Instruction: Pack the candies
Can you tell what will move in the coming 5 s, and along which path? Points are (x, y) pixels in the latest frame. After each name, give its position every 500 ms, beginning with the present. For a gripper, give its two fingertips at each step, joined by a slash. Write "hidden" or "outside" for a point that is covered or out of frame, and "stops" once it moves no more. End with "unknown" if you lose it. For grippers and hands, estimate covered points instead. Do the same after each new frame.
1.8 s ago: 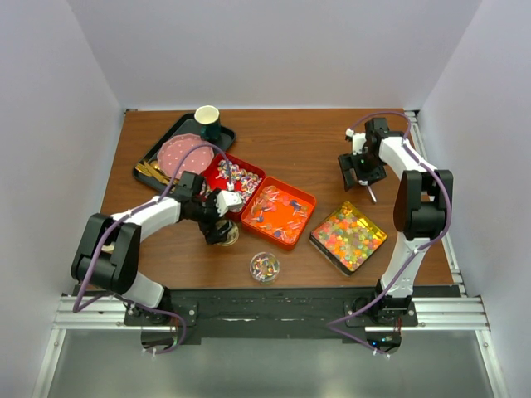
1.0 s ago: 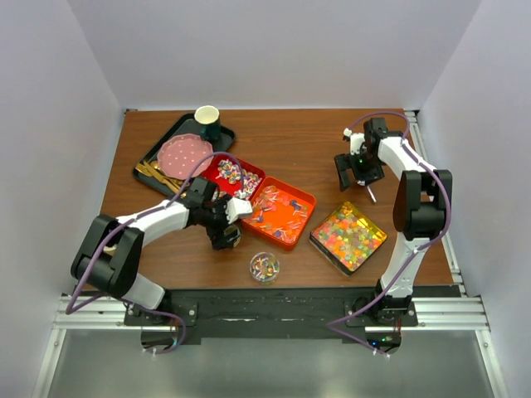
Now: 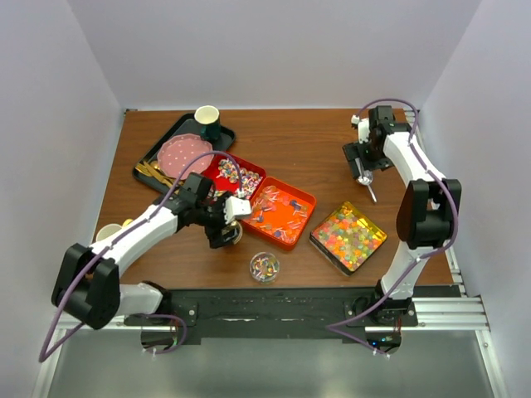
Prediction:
gold jar lid: (229, 232) (257, 255) (264, 261) (265, 264) (265, 265) (265, 265) (266, 264) (274, 259) (287, 255) (292, 256) (295, 258)
glass jar of candies: (265, 267) (265, 267) (265, 267) (265, 267) (265, 267) (265, 267) (266, 266) (274, 261) (287, 257) (292, 259) (295, 260)
robot's left gripper: (231, 220)/(234, 244) (263, 239)/(259, 266) (267, 246)/(265, 272) (269, 252)/(267, 278) (270, 252)/(268, 280) (256, 240)/(264, 268) (235, 262)/(235, 262) (254, 278)/(254, 278) (272, 261)/(277, 266) (277, 263)/(285, 285) (280, 255)/(288, 278)
robot's right gripper: (355, 177)/(381, 169) (358, 177)/(385, 168) (356, 181)/(383, 174) (353, 185)/(380, 177) (350, 185)/(377, 178) (351, 182)/(378, 174) (352, 181)/(376, 170) (331, 194)/(348, 177) (325, 215)/(334, 194) (312, 252)/(312, 235) (297, 259)/(296, 257)

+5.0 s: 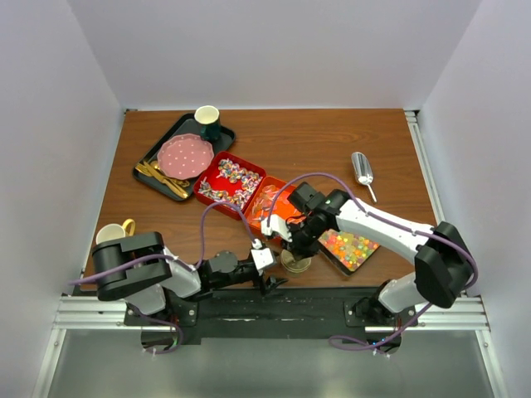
gold jar lid: (295, 258) (295, 258) (295, 258) (298, 259) (306, 258) (313, 256) (311, 258) stops
glass jar of candies: (295, 260) (295, 260) (295, 260) (298, 262) (305, 261) (312, 259) (311, 260) stops
robot's left gripper: (280, 254)/(288, 278) (277, 259)/(286, 282) (278, 260)/(287, 282) (288, 257)/(296, 280) (300, 253)/(308, 277) (303, 250)/(312, 277) (313, 250)/(321, 275) (308, 252)/(316, 277) stops
robot's right gripper: (294, 261)/(294, 259) (291, 264)/(290, 263) (301, 264)/(299, 244) (308, 269)/(300, 244) (308, 269)/(298, 244) (323, 264)/(316, 239) (329, 267)/(322, 242) (318, 268)/(312, 244) (328, 277)/(322, 252) (319, 261)/(319, 238) (310, 268)/(308, 246)

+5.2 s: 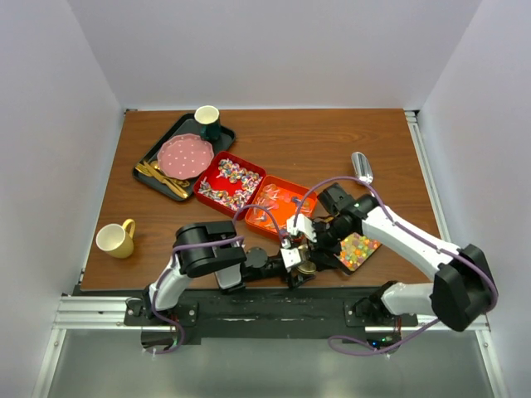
robot's right gripper: (316, 271)/(313, 248) (328, 271)/(326, 248) (304, 264)/(302, 241) (318, 276)/(314, 253) (313, 262)/(312, 239) (308, 265)/(305, 243) (332, 282)/(327, 259) (307, 255)/(305, 233) (308, 263)/(304, 242) (325, 276)/(321, 254) (317, 267)/(307, 239)

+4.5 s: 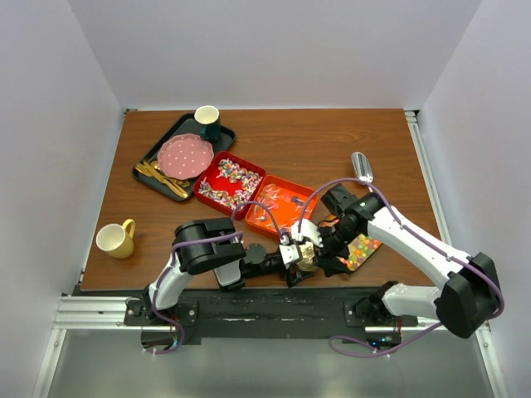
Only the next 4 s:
robot's right gripper: (325, 276)/(320, 253) (317, 267)/(306, 239) (315, 268)/(301, 242) (315, 269)/(306, 244) (317, 274)/(316, 246) (317, 264)/(319, 235) (314, 249)/(325, 223) (320, 240)/(337, 216) unknown

